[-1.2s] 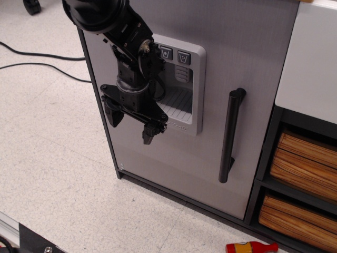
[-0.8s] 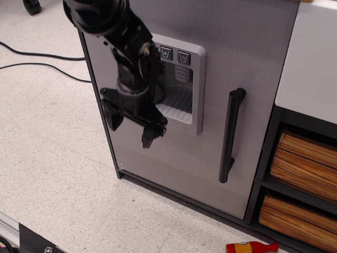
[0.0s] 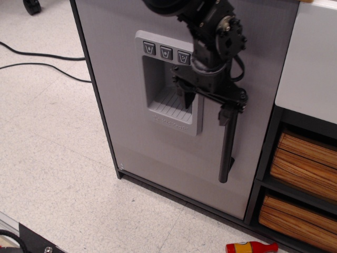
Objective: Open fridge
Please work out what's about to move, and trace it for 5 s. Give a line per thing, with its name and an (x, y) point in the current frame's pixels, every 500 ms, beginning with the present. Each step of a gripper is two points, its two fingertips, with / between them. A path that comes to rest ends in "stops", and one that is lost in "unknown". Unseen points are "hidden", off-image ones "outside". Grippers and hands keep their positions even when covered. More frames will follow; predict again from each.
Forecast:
grey toy fridge door with black handle: (182, 96) (181, 97) (178, 100) (174, 104) (169, 109) (165, 113) (165, 113) (165, 113) (163, 114) (145, 120) (108, 131)
black robot gripper: (187, 109)/(222, 126) (211, 106)/(247, 122) (209, 113)/(234, 126) (206, 120)/(222, 129) (172, 140)/(196, 158) (143, 168)/(177, 199) (203, 194)/(237, 228) (246, 189)/(283, 216) (246, 168)/(281, 185) (194, 158)/(227, 177) (129, 161)/(165, 184)

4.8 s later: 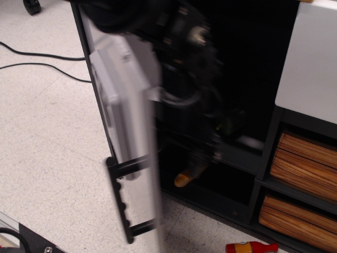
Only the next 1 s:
grey toy fridge door with black handle: (128, 125) (83, 135) (57, 133)
black robot gripper: (155, 157)/(193, 178) (97, 169)/(130, 195) (68, 184)/(100, 213)

